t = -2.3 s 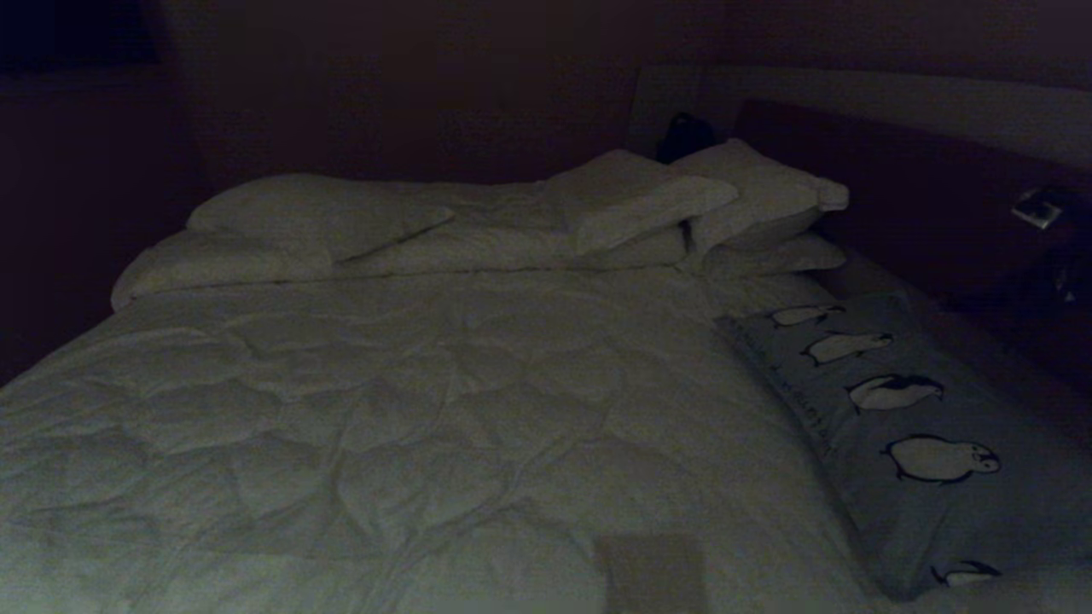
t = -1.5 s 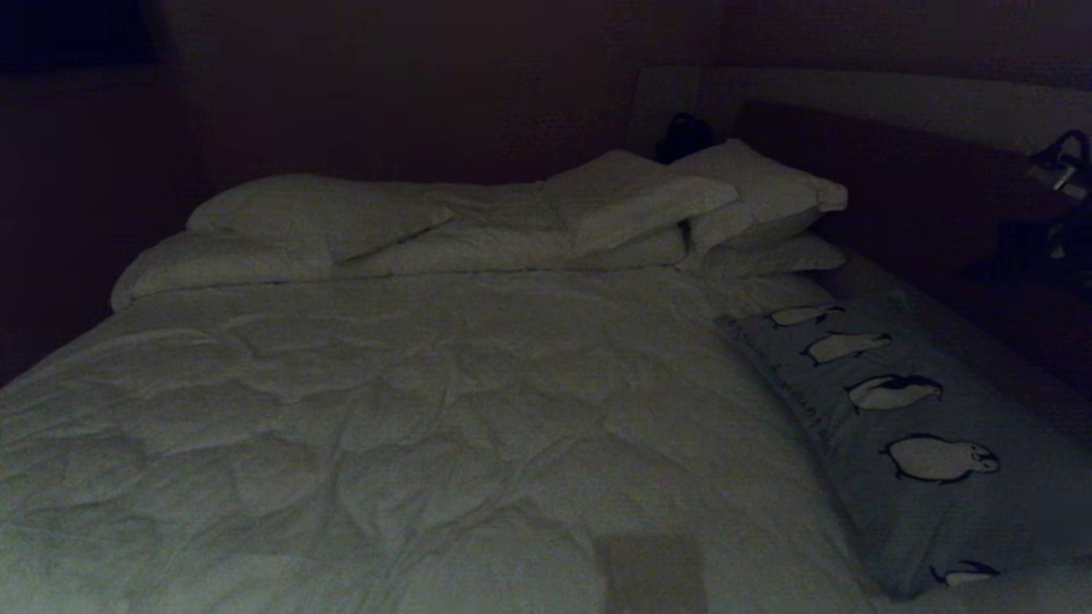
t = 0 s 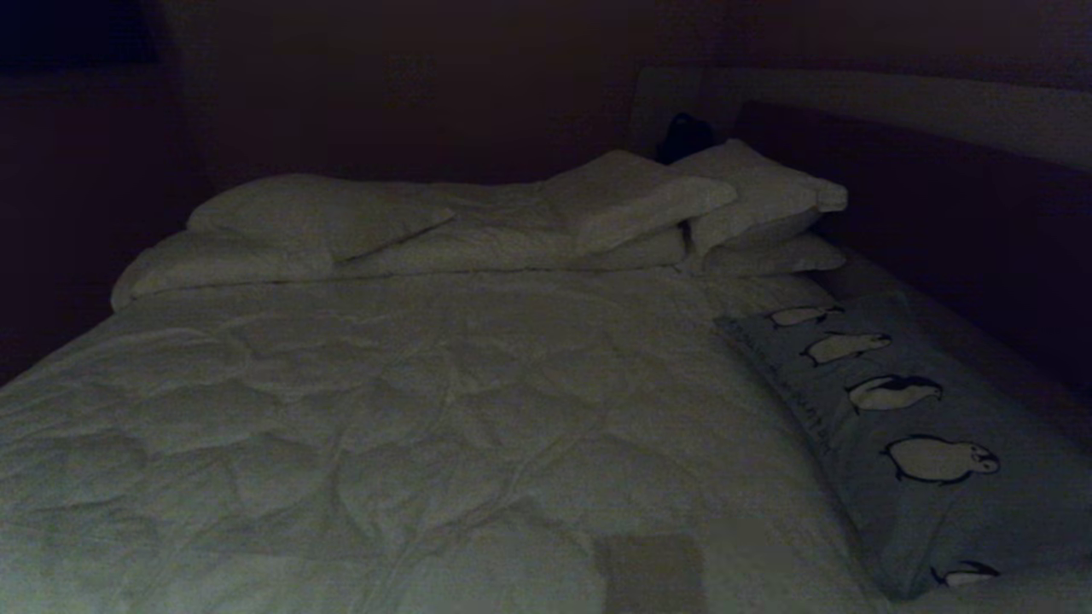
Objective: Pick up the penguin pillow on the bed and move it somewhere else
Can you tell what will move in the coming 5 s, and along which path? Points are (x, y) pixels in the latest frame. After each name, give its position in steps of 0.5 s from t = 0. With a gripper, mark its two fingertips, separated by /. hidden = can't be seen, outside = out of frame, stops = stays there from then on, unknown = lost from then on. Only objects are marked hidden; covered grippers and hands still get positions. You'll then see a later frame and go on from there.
robot's right gripper: (1090, 404)/(1090, 405) outside outside outside outside outside outside outside outside stops

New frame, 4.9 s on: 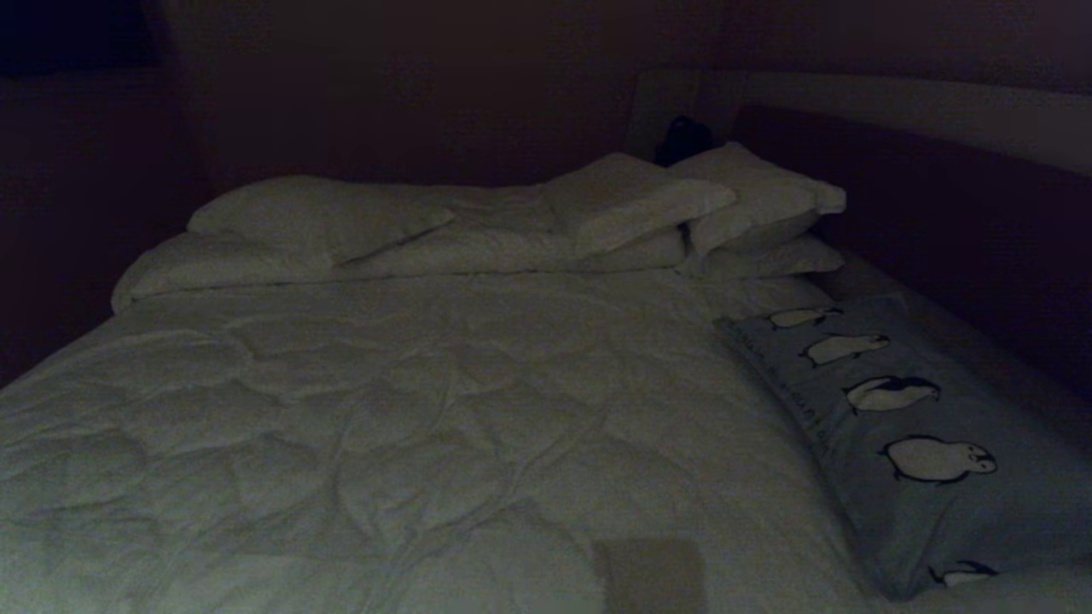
robot's right gripper: outside outside outside outside outside outside outside outside (1011, 390)/(1011, 390) (948, 328)/(949, 328) (915, 314)/(916, 314)

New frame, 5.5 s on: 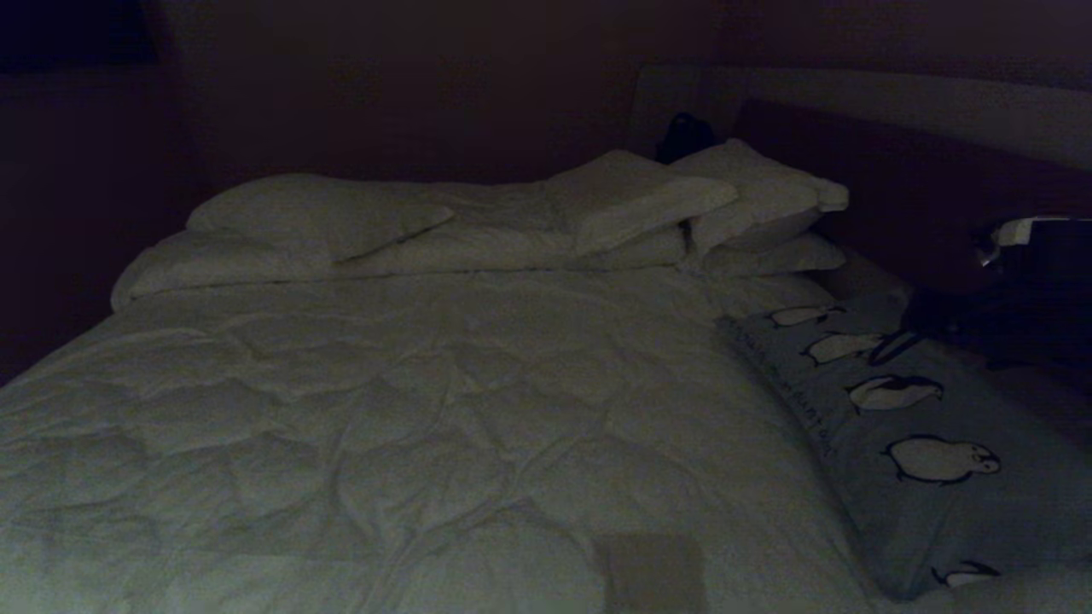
robot's right gripper: (898, 311)/(898, 311) (878, 346)/(878, 346) (871, 351)/(904, 359) (874, 377)/(933, 384) (864, 382)/(930, 386) (851, 405)/(915, 411) (848, 412)/(912, 418) (849, 415)/(912, 421) (851, 416)/(910, 422) (866, 417)/(894, 420) (881, 407)/(890, 408)

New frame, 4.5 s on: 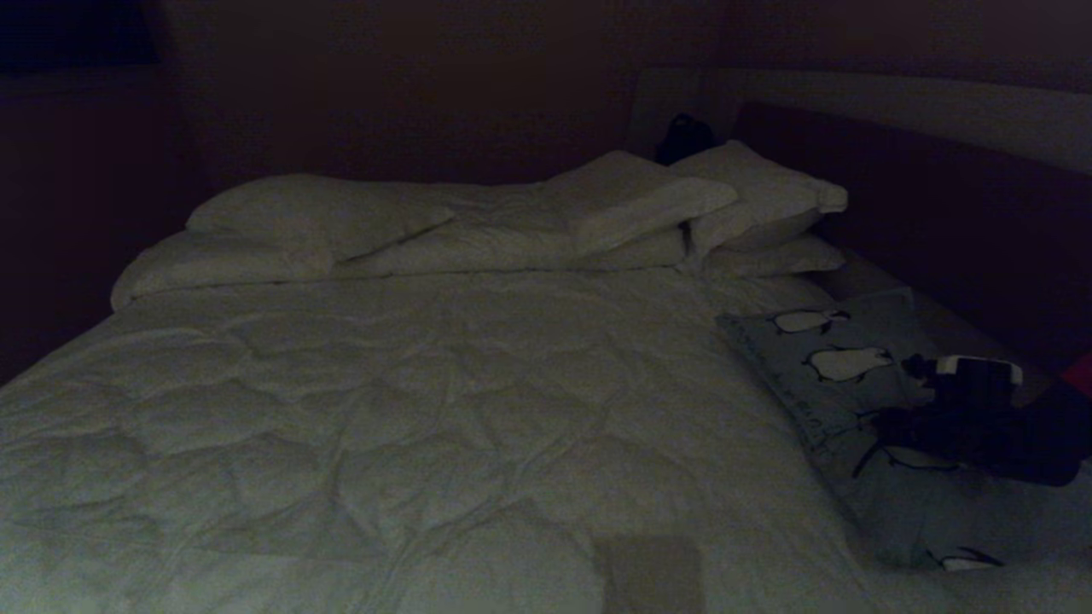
blue penguin pillow: (928, 426) (931, 424) (937, 420) (955, 392) (977, 347) (1005, 301) (1034, 334) (1076, 318) hidden hidden hidden
robot's right gripper: (868, 417)/(893, 420) (882, 405)/(891, 406) (903, 373)/(903, 373) (933, 325)/(934, 325) (983, 270)/(984, 271) (1065, 222)/(1066, 222) outside (1032, 168)/(1032, 169) outside stops

